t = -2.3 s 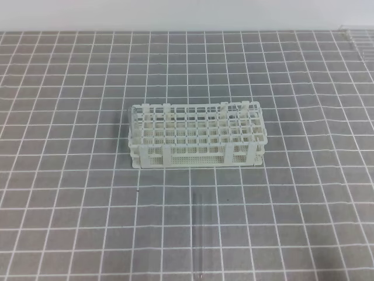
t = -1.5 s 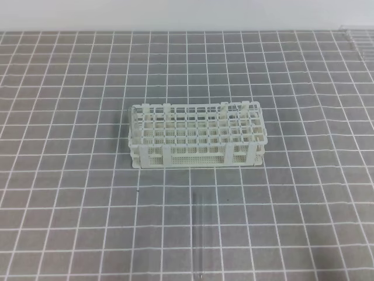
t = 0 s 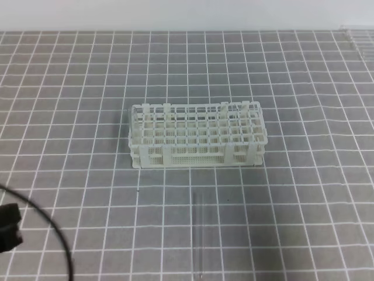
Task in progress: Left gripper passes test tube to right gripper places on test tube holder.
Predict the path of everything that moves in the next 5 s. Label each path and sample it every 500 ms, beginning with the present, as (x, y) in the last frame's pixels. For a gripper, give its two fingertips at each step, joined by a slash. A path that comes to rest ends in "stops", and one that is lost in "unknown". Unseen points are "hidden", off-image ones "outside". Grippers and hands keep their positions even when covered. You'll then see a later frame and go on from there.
clear glass test tube: (198, 236) (198, 236) (198, 236) (198, 236) (198, 236) (199, 237) (201, 237) (203, 238) (210, 236) (224, 194) (192, 169)
left gripper: (3, 210)/(18, 218) (73, 200)/(99, 220) (181, 249)/(213, 234) (188, 225)/(222, 234) (190, 239)/(222, 249) (190, 244)/(217, 253) (190, 248)/(212, 258) (191, 253)/(207, 262) (193, 255)/(203, 264) (200, 211)/(208, 218) (174, 199)/(186, 207)
right gripper: outside (362, 229)/(364, 219) (365, 231)/(366, 220) (367, 233)/(368, 221) (367, 233)/(368, 221) (367, 233)/(368, 221) (367, 232)/(368, 221) (367, 232)/(368, 220) (366, 234)/(367, 222) (359, 234)/(360, 222) (317, 203)/(318, 191)

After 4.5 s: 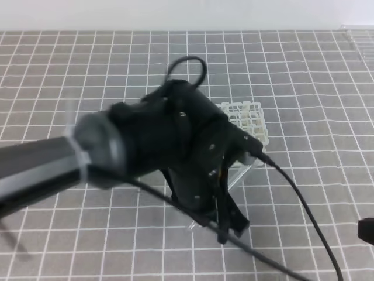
clear glass test tube: (224, 194) (192, 169) (174, 154) (169, 152) (173, 163) (176, 161) (177, 160) (178, 160) (178, 160) (178, 160) (188, 160)
left gripper: (200, 211)/(208, 218) (174, 199)/(186, 207) (167, 183)/(180, 191) (166, 180)/(179, 188) (170, 189)/(183, 198) (174, 185)/(187, 195) (176, 185)/(187, 194) (176, 186)/(188, 194) (177, 185)/(188, 195) (177, 185)/(188, 195) (144, 205)/(155, 216)
right gripper: (359, 234)/(360, 222) (317, 203)/(318, 191) (224, 169)/(228, 160) (192, 155)/(204, 143) (185, 153)/(209, 133) (164, 148)/(193, 126) (159, 140)/(187, 122) (151, 140)/(176, 126) (155, 132)/(174, 121) (158, 130)/(173, 121) (168, 130)/(182, 121)

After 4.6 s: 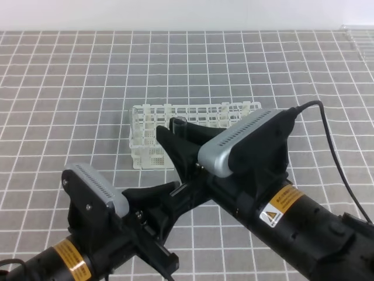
clear glass test tube: (178, 160) (190, 160) (202, 161) (212, 161) (210, 164) (206, 171) (198, 156) (185, 111) (155, 95) (150, 102) (149, 104)
left gripper: (177, 184)/(188, 196) (136, 210)/(147, 221) (95, 235)/(105, 247) (66, 261)/(75, 271) (75, 275)/(84, 280) outside outside outside outside outside outside
right gripper: (158, 129)/(172, 121) (170, 130)/(184, 121) (182, 130)/(196, 121) (192, 130)/(206, 122) (190, 134)/(204, 125) (187, 140)/(200, 132) (180, 125)/(193, 117) (169, 76)/(182, 70) (134, 62)/(146, 56) (131, 69)/(142, 64) (130, 72)/(141, 67)

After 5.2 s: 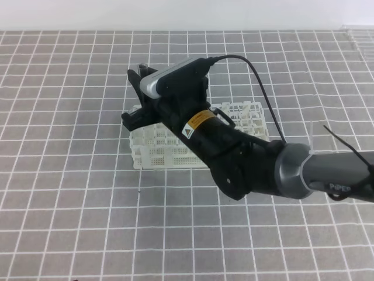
clear glass test tube: (149, 104) (146, 98) (146, 105) (148, 109) (148, 110) (148, 113) (147, 125) (147, 132) stops
right gripper: (129, 72)/(141, 67) (126, 66)/(138, 61) (126, 74)/(138, 68) (129, 77)/(140, 72) (129, 78)/(141, 73) (130, 78)/(143, 72) (130, 72)/(148, 64) (192, 97)/(208, 84) (285, 138)/(293, 123) outside outside

